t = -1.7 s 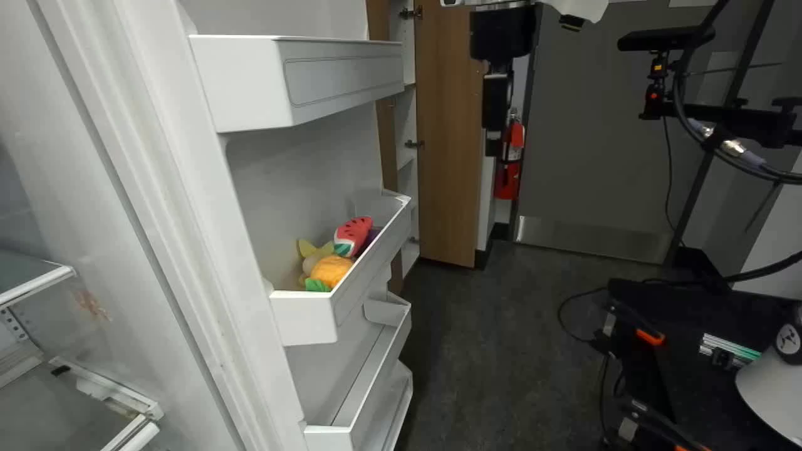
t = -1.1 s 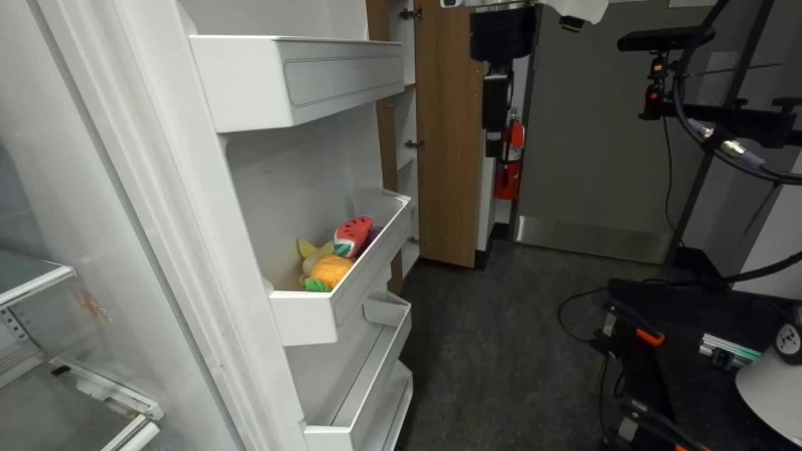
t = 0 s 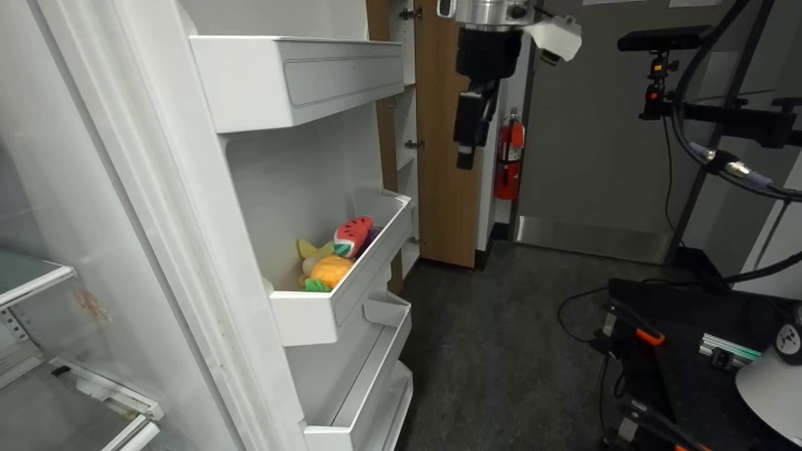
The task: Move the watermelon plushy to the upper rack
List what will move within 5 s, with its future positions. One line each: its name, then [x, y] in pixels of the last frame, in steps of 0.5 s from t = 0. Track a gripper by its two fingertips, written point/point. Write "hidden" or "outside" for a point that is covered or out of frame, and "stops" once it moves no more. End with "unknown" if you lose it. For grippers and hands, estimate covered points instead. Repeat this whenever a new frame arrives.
gripper: [478, 143]/[465, 165] [463, 180]/[447, 204] [460, 193]/[443, 217] [460, 194]/[442, 218] [440, 220]/[413, 241] [422, 206]/[389, 221] [423, 207]/[390, 223] [421, 206]/[388, 221] [400, 158]/[364, 166] [399, 163]/[363, 171] [399, 169]/[364, 179]

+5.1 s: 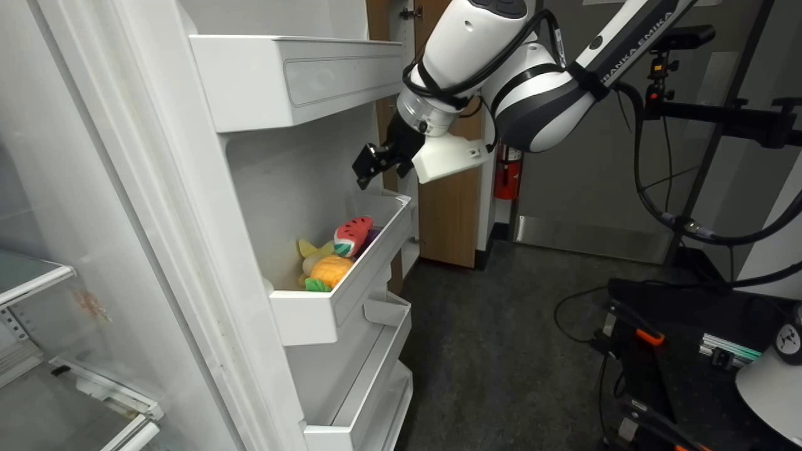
watermelon slice plushy: [353, 238] [353, 238] [353, 238] [353, 238] [354, 239] [356, 240] [358, 239] [357, 238] [365, 229] [387, 227] [410, 224]
gripper: [399, 173]/[363, 183] [398, 183]/[363, 196] [385, 189]/[351, 203] [377, 205]/[343, 220] [372, 213]/[337, 227] [369, 229]/[338, 241] [358, 234]/[348, 238] [354, 240]/[351, 241] [366, 228]/[362, 230] [384, 229]/[381, 231] [409, 224]/[406, 226]

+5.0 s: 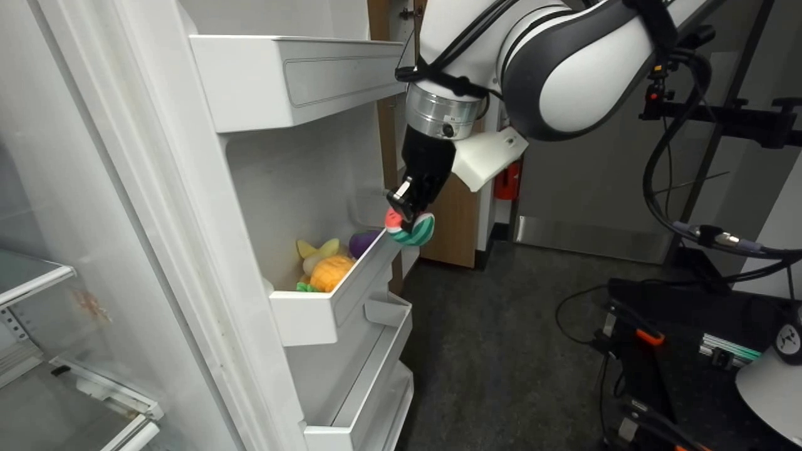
watermelon slice plushy: [410, 224] [414, 213] [397, 170] [373, 125] [371, 117] [374, 117] [376, 118] [379, 120] [388, 121] [397, 81] [393, 29]
gripper: [409, 224]/[406, 226] [415, 212]/[412, 214] [399, 172]/[396, 174] [371, 119]/[367, 120] [358, 99]/[355, 100] [365, 129]/[363, 130] [377, 112]/[374, 114] [378, 116]/[375, 117] [383, 118]/[380, 120] [398, 84]/[395, 85] [391, 14]/[388, 14]

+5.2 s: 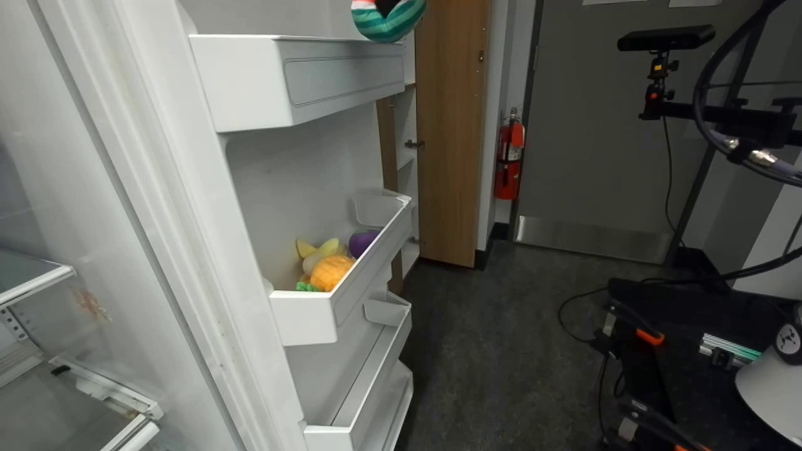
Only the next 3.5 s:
watermelon slice plushy: [388, 13] [353, 1] [330, 0] hidden hidden hidden hidden hidden
gripper: [386, 9]/[383, 9] outside outside outside outside outside outside outside

